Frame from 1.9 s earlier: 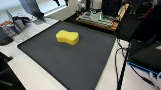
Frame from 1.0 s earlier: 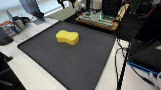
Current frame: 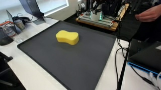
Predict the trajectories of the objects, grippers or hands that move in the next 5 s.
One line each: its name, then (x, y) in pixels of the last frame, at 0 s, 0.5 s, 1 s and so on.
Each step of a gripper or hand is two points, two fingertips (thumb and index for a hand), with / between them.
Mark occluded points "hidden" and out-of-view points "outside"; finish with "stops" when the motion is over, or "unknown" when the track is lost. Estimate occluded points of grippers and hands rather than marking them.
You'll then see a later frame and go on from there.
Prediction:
wooden stick with black block: (137, 14) (117, 17) (107, 16) (104, 14) (106, 24) (106, 37) (102, 32) (98, 19) (98, 14) (98, 13) (99, 11)
human hand on the right: (136, 15)/(135, 17) (116, 18)/(116, 20) (106, 17)/(106, 19) (104, 15)/(103, 16) (105, 19)/(104, 20) (109, 32)/(109, 34) (103, 33)/(103, 34) (99, 20)/(98, 22) (98, 16)/(97, 17) (99, 15)/(97, 17) (113, 19)/(113, 20)
gripper: (96, 14)/(107, 11) (95, 14)/(107, 11) (94, 13)/(106, 9) (96, 13)/(104, 10) (98, 12)/(101, 12) (99, 12)/(100, 12) (96, 13)/(100, 11) (93, 13)/(103, 9) (95, 12)/(101, 10) (96, 12)/(101, 10) (98, 11)/(99, 10)

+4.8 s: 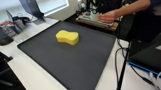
wooden stick with black block: (99, 11) (98, 11) (91, 9) (81, 6) (78, 7) (77, 12) (75, 24) (70, 32) (56, 30) (46, 26) (40, 23)
human hand on the right: (99, 15)/(98, 16) (134, 24)/(135, 26) outside outside outside outside outside outside outside outside outside
human hand on the left: outside outside outside outside outside outside outside outside outside (143, 1)/(139, 3) (134, 1)/(130, 2)
gripper: (98, 11)/(99, 10) (98, 11)/(100, 10) (94, 11)/(96, 11) (76, 3)/(78, 3) (76, 3)/(78, 3) (75, 9)/(77, 10) (74, 22)/(76, 22) (70, 31)/(72, 32) (54, 28)/(55, 29) (45, 25)/(46, 25) (37, 21)/(38, 21)

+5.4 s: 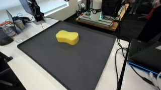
wooden stick with black block: (40, 21) (47, 20) (52, 19) (51, 18) (50, 15) (51, 13) (55, 15) (59, 16) (63, 16) (64, 17) (67, 19)
gripper: (38, 19)/(39, 20) (47, 18)/(47, 19) (51, 17)/(51, 18) (50, 17)/(51, 17) (48, 13)/(49, 13) (51, 13)/(51, 12) (54, 15)/(54, 14) (58, 15)/(59, 15) (63, 15)/(64, 15) (63, 15)/(63, 15) (67, 17)/(68, 17)

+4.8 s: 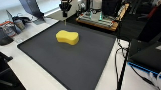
wooden stick with black block: (65, 18) (72, 20) (80, 21) (83, 20) (85, 21) (86, 24) (81, 28) (70, 26) (60, 24) (53, 21) (56, 19)
gripper: (64, 16)/(65, 16) (71, 19)/(72, 19) (80, 19)/(82, 19) (82, 18)/(83, 18) (85, 18)/(86, 19) (87, 22)/(88, 23) (81, 27)/(82, 27) (69, 25)/(71, 25) (58, 22)/(59, 22) (51, 19)/(52, 20) (54, 17)/(55, 18)

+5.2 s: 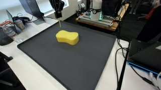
wooden stick with black block: (59, 18) (61, 17) (60, 20) (61, 26) (61, 29) (61, 30) (62, 30) stops
gripper: (57, 16)/(58, 17) (60, 15)/(61, 15) (59, 19)/(60, 19) (60, 24)/(60, 25) (61, 28)/(61, 28) (61, 29)/(61, 29) (61, 30)/(62, 30) (62, 31)/(62, 31) stops

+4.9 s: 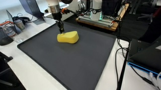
wooden stick with black block: (62, 32) (62, 30) (64, 25) (63, 18) (61, 22) (64, 27) (64, 27) (64, 27) (61, 24) (53, 15) (53, 13)
gripper: (62, 31)/(62, 32) (62, 30)/(62, 30) (63, 23)/(64, 24) (62, 16)/(63, 16) (60, 20)/(61, 21) (63, 27)/(64, 28) (66, 22)/(66, 24) (67, 27)/(67, 28) (61, 22)/(61, 23) (51, 13)/(52, 13) (52, 11)/(52, 12)

